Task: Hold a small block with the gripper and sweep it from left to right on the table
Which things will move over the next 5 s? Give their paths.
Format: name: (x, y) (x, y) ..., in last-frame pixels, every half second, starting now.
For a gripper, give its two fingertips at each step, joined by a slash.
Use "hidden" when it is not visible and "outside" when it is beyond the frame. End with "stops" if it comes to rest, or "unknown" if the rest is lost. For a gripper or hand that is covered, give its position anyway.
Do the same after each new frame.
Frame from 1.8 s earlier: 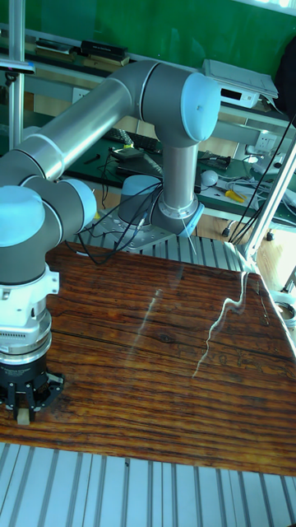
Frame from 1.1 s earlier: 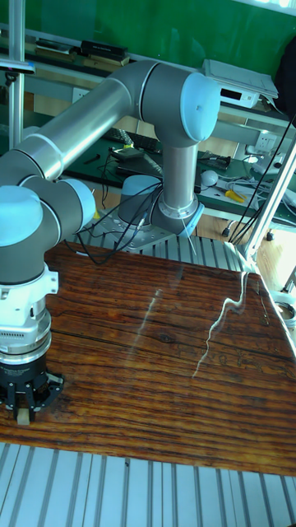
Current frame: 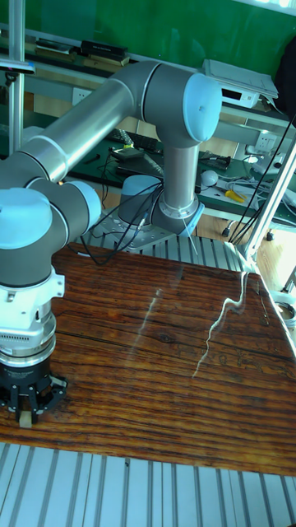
small wooden block: (25, 419) (26, 419) (26, 420) (27, 420) (27, 421) (28, 421) (29, 421) (29, 422) (30, 422) stops
black two-finger gripper: (18, 420)/(34, 422) (18, 421)/(34, 422) (18, 421)/(34, 423) (19, 422)/(35, 423) (20, 422)/(35, 424) (20, 422)/(36, 424) (21, 423)/(37, 425) (22, 423)/(38, 425) (23, 423)/(38, 425) stops

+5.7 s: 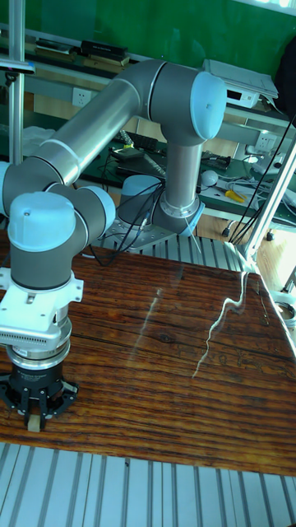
small wooden block: (34, 423) (36, 423) (39, 422) (40, 422) (42, 422) (43, 422) (44, 422) (45, 422) (46, 422) (47, 422) (49, 423)
black two-finger gripper: (26, 425)/(42, 427) (29, 424)/(44, 426) (31, 424)/(46, 426) (33, 423)/(48, 426) (34, 423)/(49, 426) (35, 423)/(51, 426) (36, 423)/(52, 426) (38, 423)/(53, 426) (39, 423)/(54, 426) (39, 424)/(55, 426) (41, 424)/(57, 427)

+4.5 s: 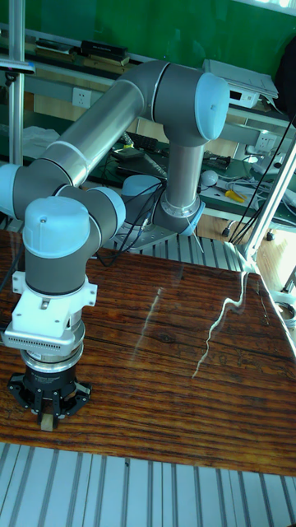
small wooden block: (47, 422) (49, 423) (50, 423) (52, 424) (54, 424) (56, 425) (58, 425) (60, 425) (62, 425) stops
black two-finger gripper: (39, 424)/(55, 426) (41, 424)/(57, 427) (43, 425)/(58, 427) (45, 425)/(60, 428) (47, 426)/(62, 428) (49, 426)/(64, 428) (50, 426)/(66, 428) (52, 426)/(68, 429) (54, 427)/(70, 429) stops

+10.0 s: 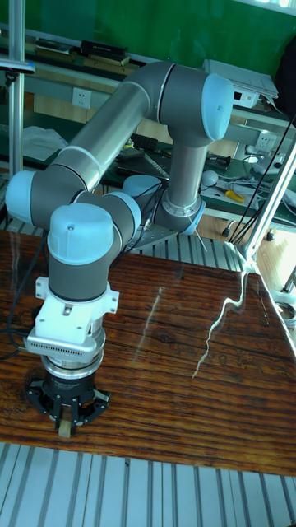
small wooden block: (65, 428) (66, 429) (68, 429) (69, 429) (70, 429) (71, 430) (72, 430) (75, 431) (79, 432) (87, 432) (84, 429)
black two-finger gripper: (57, 430)/(73, 432) (59, 430)/(74, 432) (60, 430)/(76, 433) (61, 430)/(77, 433) (62, 431)/(78, 433) (63, 431)/(78, 433) (64, 432)/(80, 434) (67, 432)/(83, 435) (72, 433)/(87, 436) (80, 433)/(95, 436) (76, 430)/(92, 432)

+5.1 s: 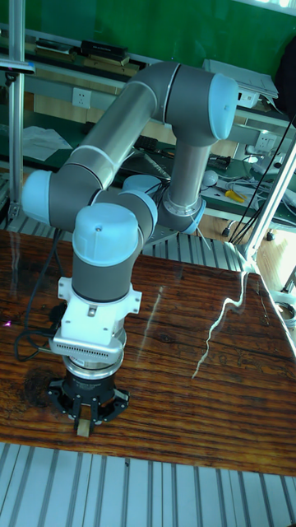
small wooden block: (84, 428) (83, 429) (83, 430) (83, 431) (84, 432) stops

